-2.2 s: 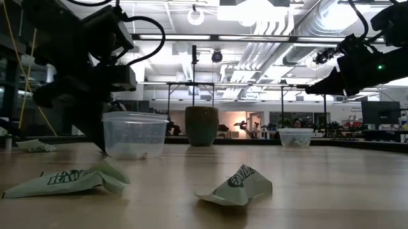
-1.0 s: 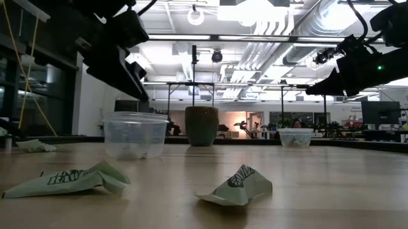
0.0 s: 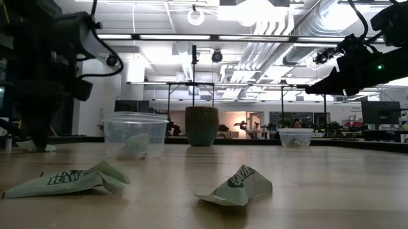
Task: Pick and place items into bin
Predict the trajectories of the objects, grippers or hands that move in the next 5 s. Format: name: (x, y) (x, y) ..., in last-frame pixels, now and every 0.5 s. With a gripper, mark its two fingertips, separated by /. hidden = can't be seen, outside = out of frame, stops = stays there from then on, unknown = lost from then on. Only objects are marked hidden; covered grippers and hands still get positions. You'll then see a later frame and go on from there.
crumpled green sweetener packet: (36, 146) (41, 146) (72, 145) (109, 145) (132, 145) stops
green packet with RAW lettering: (69, 181) (69, 181) (69, 181) (69, 181) (69, 181) (69, 181) (69, 181) (71, 179) (75, 177) (88, 170) (107, 160)
robot's left gripper: (41, 147)/(44, 147) (41, 152)/(40, 152) (132, 75)/(131, 74) (144, 84)/(139, 79) (156, 45)/(133, 10) (130, 19)/outside (141, 70)/(118, 25) (118, 143)/(101, 120) (109, 180)/(94, 178) (103, 108)/(99, 106) (136, 86)/(136, 86)

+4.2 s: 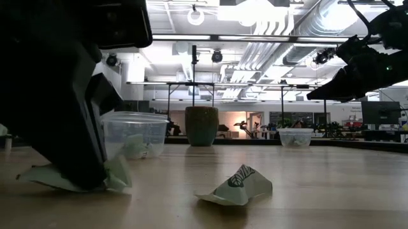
green packet with RAW lettering: (76, 176) (95, 166) (114, 156) (133, 146) stops
green packet with leaf print: (237, 187) (237, 187) (237, 187) (237, 187) (237, 187) (236, 187) (235, 187) (237, 183) (189, 113) (144, 96) (138, 114)
robot's left gripper: (102, 181)/(99, 181) (127, 62)/(126, 61) (142, 96)/(141, 96) (163, 91)/(165, 92) (256, 71)/(256, 44) (269, 113)/(283, 78) (269, 160)/(284, 151) (259, 183)/(261, 187) (215, 127)/(212, 127) (153, 92)/(152, 93) (157, 102)/(157, 106)

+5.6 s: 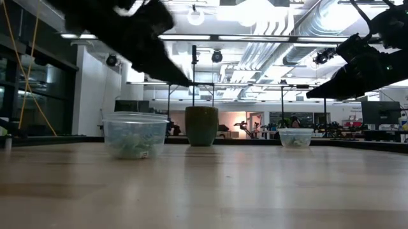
robot's left gripper: (189, 81)/(190, 78) (134, 59)/(134, 58) (114, 64)/(113, 63) (107, 61)/(106, 61) (106, 61)/(105, 60) stops
robot's right gripper: (307, 96)/(307, 96) (307, 94)/(307, 95) (306, 78)/(306, 78) (315, 65)/(315, 66) stops

